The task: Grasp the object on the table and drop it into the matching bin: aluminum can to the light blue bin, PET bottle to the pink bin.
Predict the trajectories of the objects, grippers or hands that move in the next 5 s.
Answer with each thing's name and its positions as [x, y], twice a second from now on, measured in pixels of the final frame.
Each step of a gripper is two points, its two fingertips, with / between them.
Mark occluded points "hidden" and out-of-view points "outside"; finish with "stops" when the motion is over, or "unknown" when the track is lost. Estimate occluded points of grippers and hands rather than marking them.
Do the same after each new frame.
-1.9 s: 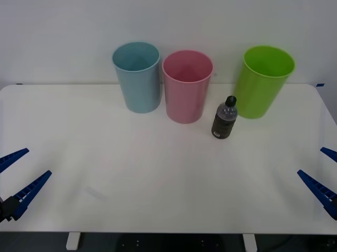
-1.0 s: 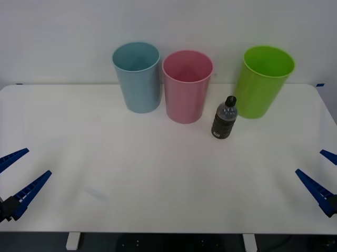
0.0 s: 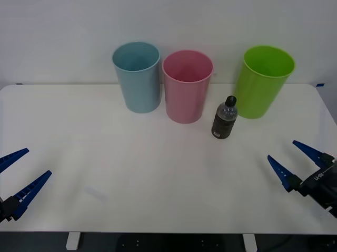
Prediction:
plastic bottle with dark label: [225, 118] [225, 118] [225, 118] [225, 118] [225, 118] [225, 118] [225, 118] [226, 118] [226, 119] [232, 113] [243, 100]
robot's right gripper: [271, 157]/[294, 143] [257, 148]/[279, 135] [241, 143]/[264, 131] [229, 136]/[252, 124] [220, 130]/[242, 119] [213, 123]/[235, 114] [209, 121]/[231, 111] [213, 119]/[225, 114] [215, 116]/[220, 114] [223, 118]/[228, 115] [236, 110]/[241, 108]

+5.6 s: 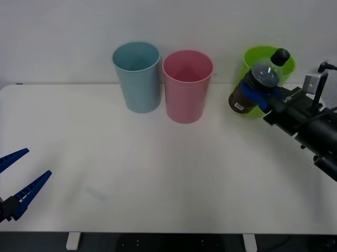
plastic bottle with dark label: [257, 85] [247, 57] [229, 42] [207, 34] [190, 37] [188, 58] [186, 78] hidden hidden hidden hidden
robot's right gripper: [245, 81]/[249, 79] [234, 57]/[239, 54] [216, 43]/[220, 41] [197, 35]/[201, 33] [179, 34]/[184, 33] [176, 33]/[181, 32] [169, 37]/[193, 28] [185, 39]/[209, 30] [209, 52]/[233, 41] [233, 77]/[258, 64] [256, 112]/[282, 94]

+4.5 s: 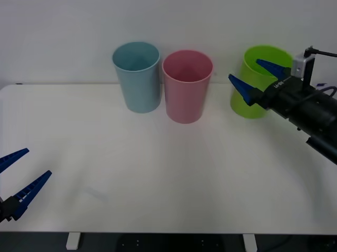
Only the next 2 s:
robot's right gripper: [232, 75]/[257, 62] [254, 110]/[280, 92] [278, 140]/[302, 120] [293, 162]/[317, 143] [298, 175]/[322, 157]

